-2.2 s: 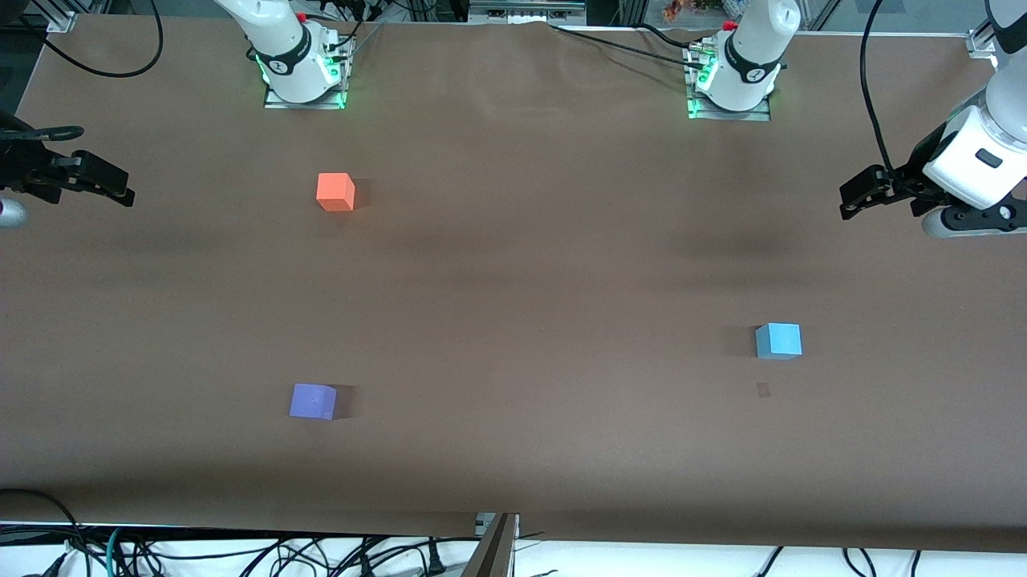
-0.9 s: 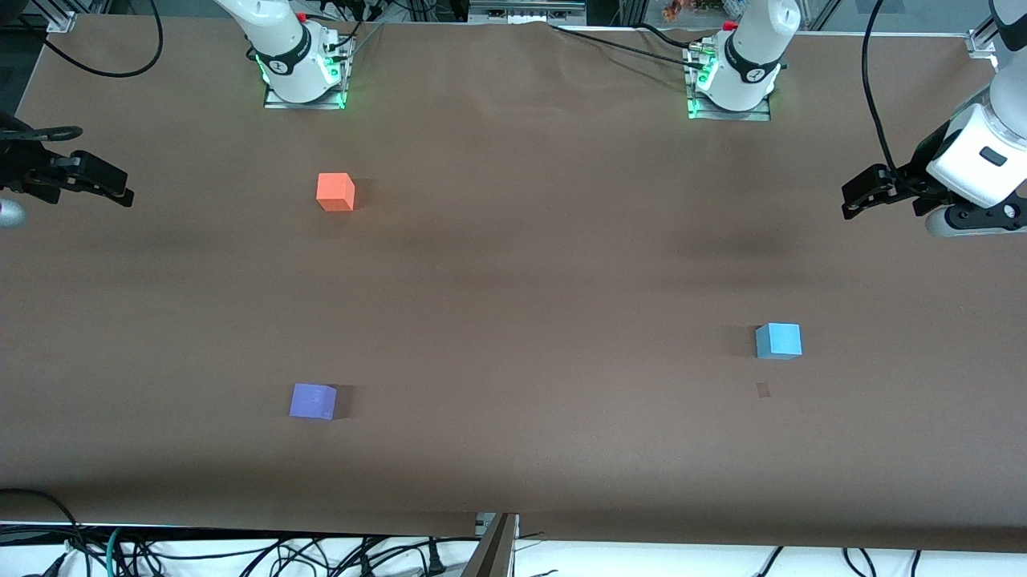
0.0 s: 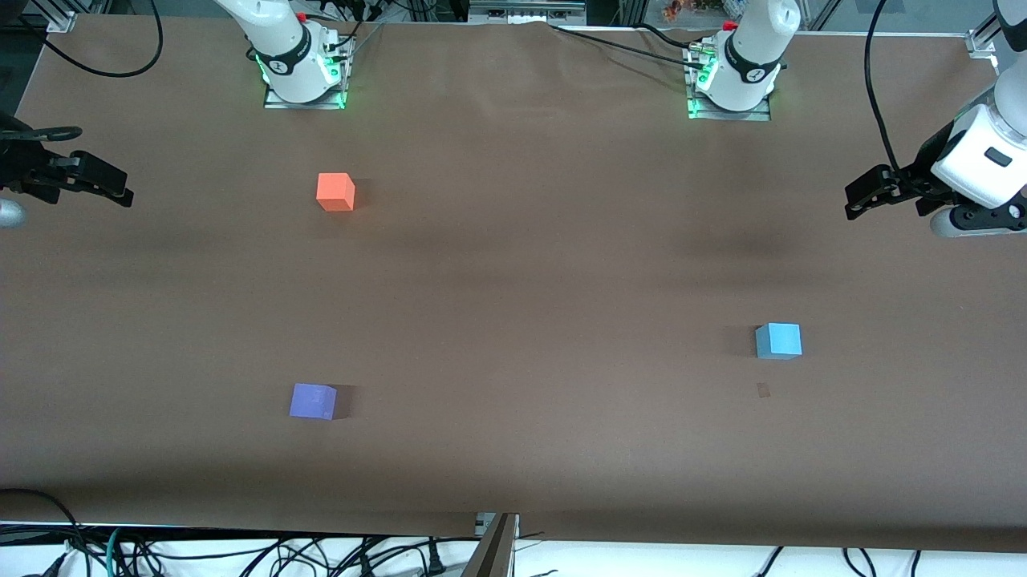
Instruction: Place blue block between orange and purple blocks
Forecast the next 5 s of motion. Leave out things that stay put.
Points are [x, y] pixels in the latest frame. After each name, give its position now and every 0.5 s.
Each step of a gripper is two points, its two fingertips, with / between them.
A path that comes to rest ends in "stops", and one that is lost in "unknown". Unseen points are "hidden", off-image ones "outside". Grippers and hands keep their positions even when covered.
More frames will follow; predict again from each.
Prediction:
light blue block: [778, 340] [778, 340] [778, 340] [778, 340] [778, 340] [778, 340] [759, 341] [707, 344] [554, 314] hidden [491, 306]
robot's left gripper: [850, 213]/[916, 209] [851, 213]/[916, 209] [826, 251]/[885, 247] [759, 317]/[806, 316] [761, 338]/[805, 338] [758, 346]/[802, 346] [761, 347]/[791, 348] [699, 350]/[726, 351] [539, 313]/[566, 312] [479, 311]/[505, 308] [475, 317]/[517, 310]
robot's right gripper: [61, 198]/[128, 201] [60, 198]/[127, 201] [60, 198]/[127, 201] [60, 198]/[127, 201] [60, 198]/[127, 201] [61, 200]/[128, 203] [82, 220]/[146, 223] [104, 235]/[164, 237] [162, 237]/[222, 239] [202, 269]/[259, 270] [239, 276]/[293, 277]

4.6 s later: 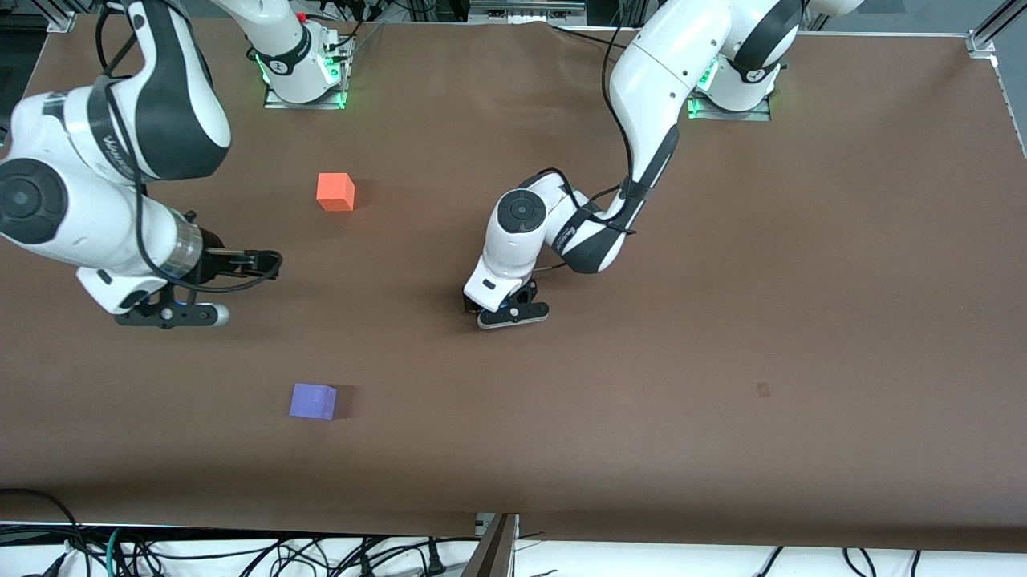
light blue block: hidden [491, 306] [491, 306] [491, 306] [491, 306] [491, 306] [491, 306] [491, 306] [435, 304] [350, 294] [317, 288]
robot's left gripper: [478, 312]/[507, 308] [487, 320]/[530, 311] [614, 322]/[664, 304] [775, 254]/[834, 242] [799, 238]/[853, 228] stops
robot's right gripper: [214, 273]/[270, 274] [250, 276]/[303, 277] [333, 273]/[384, 276] [429, 286]/[476, 287] [463, 290]/[507, 290] [471, 297]/[513, 297] [475, 301]/[508, 299] [478, 303]/[505, 301] [457, 301]/[486, 300] [327, 283]/[358, 284] [291, 279]/[320, 280]

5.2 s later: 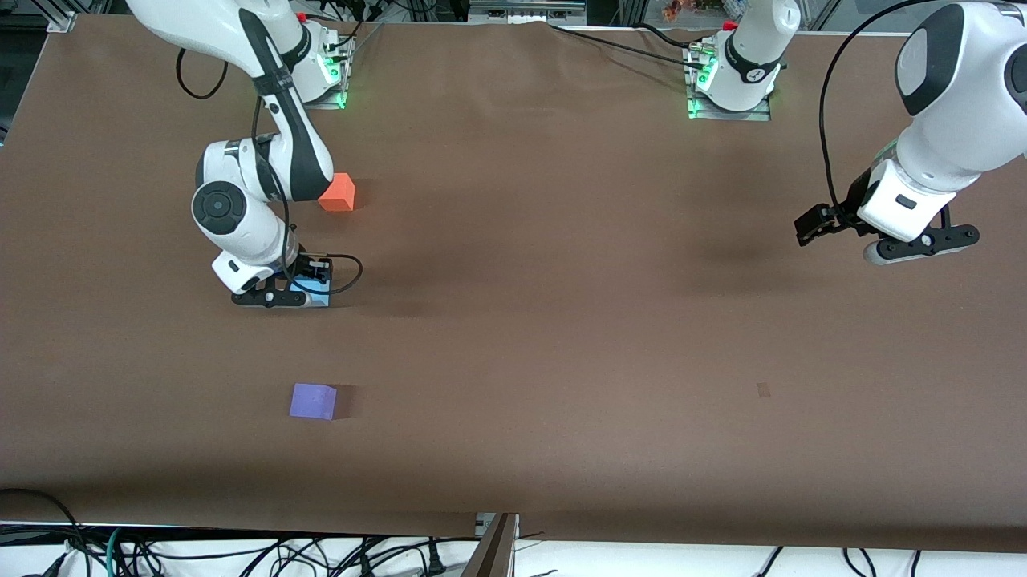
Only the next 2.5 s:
robot's right gripper: [295, 280]/[321, 281] [305, 282]/[332, 284] [286, 280]/[331, 279] [238, 247]/[294, 243] [119, 201]/[186, 202] [54, 165]/[125, 169]

